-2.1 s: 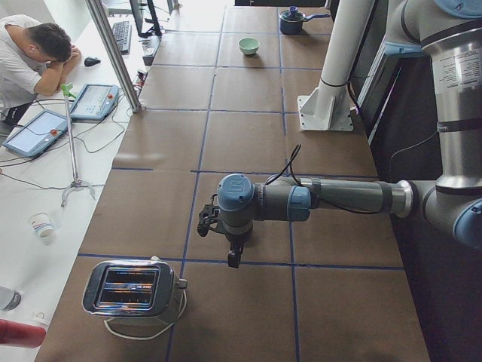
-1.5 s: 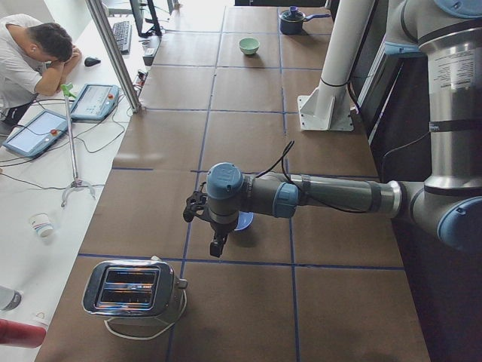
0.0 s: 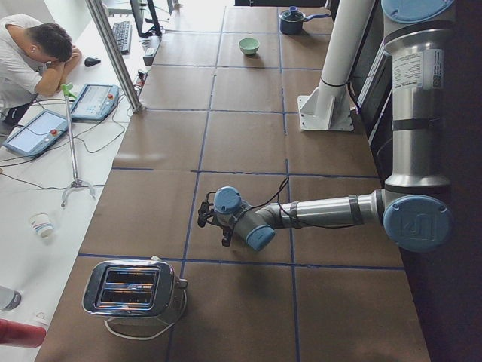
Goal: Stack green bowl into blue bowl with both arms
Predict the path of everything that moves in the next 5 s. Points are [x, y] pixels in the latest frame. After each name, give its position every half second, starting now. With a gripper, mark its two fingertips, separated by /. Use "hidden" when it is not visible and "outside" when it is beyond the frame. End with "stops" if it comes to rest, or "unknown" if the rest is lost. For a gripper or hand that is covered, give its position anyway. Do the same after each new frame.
blue bowl: hidden [229, 191] hidden hidden [233, 105] [235, 105] stops
left gripper: [236, 228]/[239, 222] [230, 206]/[232, 202] [219, 172]/[221, 169] [218, 137]/[220, 135] [231, 111]/[233, 109] [235, 107]/[238, 105] [236, 113]/[239, 110] [223, 140]/[223, 136] [210, 167]/[208, 163] [200, 195]/[196, 190] [213, 228]/[212, 223]

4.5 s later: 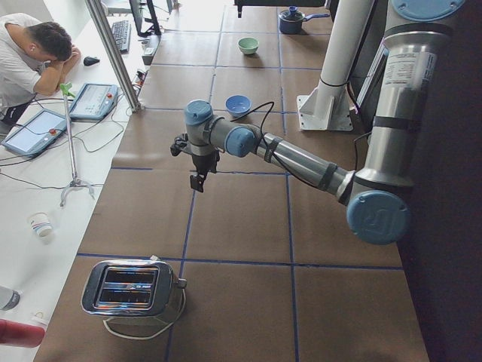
green bowl: [249, 46] [249, 46] [249, 46] [249, 46] [249, 46] [249, 47] [247, 47] [239, 61] [233, 79] [239, 99] [239, 105]
left gripper: [199, 192]/[194, 187] [212, 225]/[211, 220] [225, 259]/[227, 253] [227, 266]/[230, 259] [226, 265]/[229, 259] [225, 264]/[228, 257] stops
right gripper: [240, 17]/[240, 14] [241, 24]/[242, 20] [242, 30]/[243, 27] [246, 37]/[246, 34] [249, 44]/[249, 40] [249, 43]/[249, 41] [247, 43]/[247, 41] [240, 57]/[241, 55] [236, 74]/[237, 71] [243, 92]/[245, 90] [244, 99]/[246, 96]

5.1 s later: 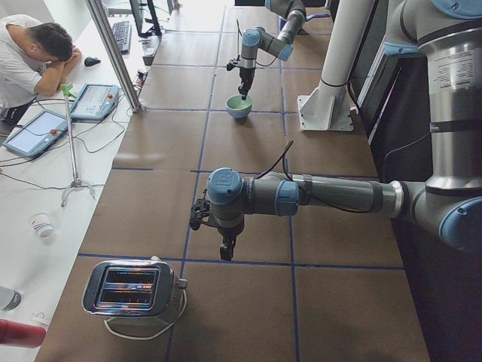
left gripper: [225, 260]/[227, 255] [225, 261]/[227, 255] [225, 262]/[227, 256] [226, 263]/[228, 257] [228, 265]/[230, 259] [229, 267]/[232, 261] stops
right gripper: [243, 100]/[246, 97] [238, 83]/[238, 80] [232, 54]/[231, 50] [227, 23]/[225, 20] outside outside outside outside outside outside outside

